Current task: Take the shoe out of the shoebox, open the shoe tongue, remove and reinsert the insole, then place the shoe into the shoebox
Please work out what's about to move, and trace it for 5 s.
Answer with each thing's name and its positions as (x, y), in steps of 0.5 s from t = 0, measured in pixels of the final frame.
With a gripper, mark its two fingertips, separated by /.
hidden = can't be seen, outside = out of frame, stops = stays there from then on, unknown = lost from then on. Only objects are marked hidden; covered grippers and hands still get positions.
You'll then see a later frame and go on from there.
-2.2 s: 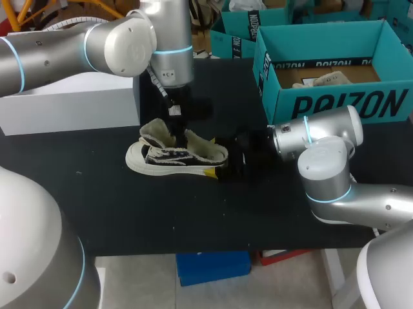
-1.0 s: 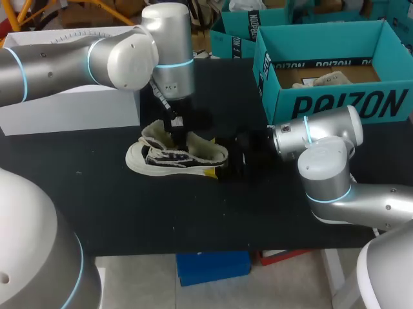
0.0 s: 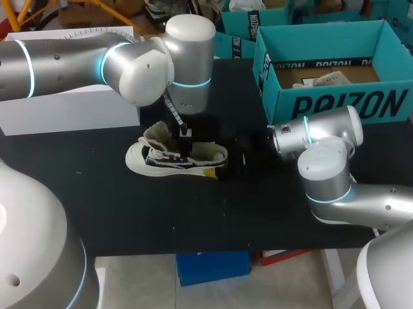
robot's left gripper: (184, 167)/(184, 171) (178, 166)/(178, 171) (177, 164)/(177, 171) (175, 163)/(175, 169) (175, 163)/(176, 166) (177, 166)/(177, 167) (182, 165)/(182, 166) (187, 160)/(187, 160) (187, 157)/(187, 157) (186, 154)/(186, 155) (184, 153)/(184, 153)

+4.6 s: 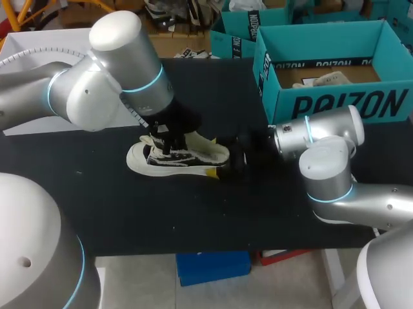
blue and white insole: (182, 158) (183, 156) (185, 154) (186, 154) (187, 155) (188, 156) (189, 156) (192, 154) (205, 142) (219, 129) (226, 122)
robot's left gripper: (185, 154)/(185, 154) (184, 152)/(184, 153) (181, 153)/(181, 153) (205, 137)/(199, 156) (215, 144)/(207, 164) (218, 151)/(213, 164) (219, 155)/(217, 160) (220, 154)/(219, 155) (218, 137)/(217, 138) (229, 117)/(228, 118) (232, 109)/(231, 111)

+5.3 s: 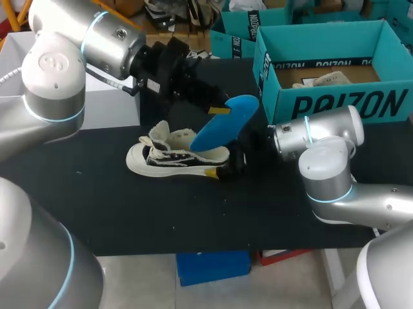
blue and white insole: (225, 124) (229, 121) (234, 119) (234, 113) (233, 108) (232, 107) stops
robot's left gripper: (231, 109)/(230, 111) (230, 97)/(230, 98) (232, 88)/(231, 90) (220, 82)/(219, 83) (218, 71)/(217, 72) stops
robot's right gripper: (204, 173)/(204, 152) (204, 173)/(204, 152) (204, 173)/(204, 152) (204, 173)/(204, 152) (204, 173)/(204, 152) (204, 173)/(204, 152) (217, 166)/(217, 141) (228, 154)/(224, 130) (226, 146)/(222, 122) (224, 144)/(220, 121) (219, 144)/(214, 120)

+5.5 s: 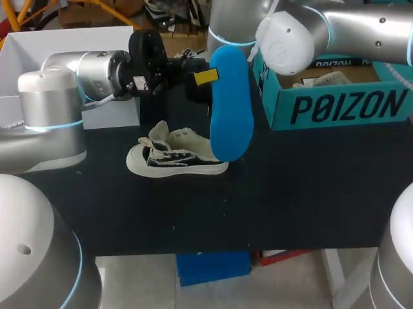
robot's right gripper: (214, 142)/(211, 118) (222, 145)/(221, 120) (224, 155)/(226, 130) (225, 159)/(227, 133) (226, 161)/(227, 135) (227, 150)/(225, 124) (220, 141)/(217, 118) (206, 142)/(204, 120) (194, 147)/(193, 126) (189, 149)/(188, 135) (188, 142)/(188, 142)

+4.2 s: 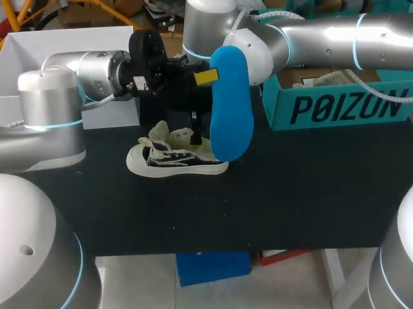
black and white canvas shoe: (177, 154) (177, 153) (177, 151) (183, 138) (198, 124) (202, 123) (203, 127) (202, 129) (206, 132) (210, 135) (211, 135)
blue and white insole: (232, 105) (232, 105) (232, 105) (232, 105) (232, 105) (231, 106) (228, 110) (227, 113) (229, 107) stops
robot's right gripper: (192, 148)/(191, 127) (189, 146)/(189, 138) (188, 142)/(188, 142) (194, 130)/(194, 129) (214, 114)/(214, 113) (217, 119)/(218, 119) (218, 124)/(218, 124) (215, 131)/(216, 131) (216, 136)/(217, 136) (222, 141)/(223, 141) (219, 135)/(238, 140)

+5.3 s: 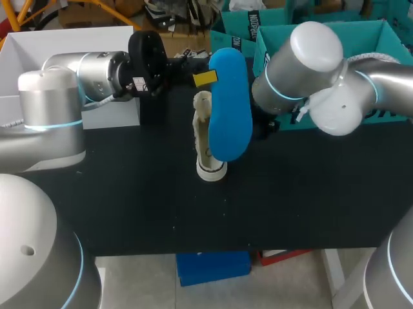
blue and white insole: (230, 106) (230, 106) (230, 106) (230, 106) (230, 106) (230, 106) (230, 108) (224, 117) (212, 126) (213, 134) (213, 143)
robot's left gripper: (217, 72)/(217, 73) (217, 72)/(217, 73) (217, 72)/(217, 73) (217, 72)/(217, 73) (217, 72)/(217, 73) (217, 72)/(217, 73) (219, 75)/(218, 76) (217, 109)/(216, 110) (208, 118)/(207, 120) (209, 117)/(208, 118) (210, 156)/(209, 157)
robot's right gripper: (224, 126)/(252, 137) (238, 109)/(263, 124) (242, 109)/(264, 126) (247, 98)/(262, 120) (254, 90)/(258, 113) (253, 92)/(254, 114) (246, 99)/(245, 122) stops

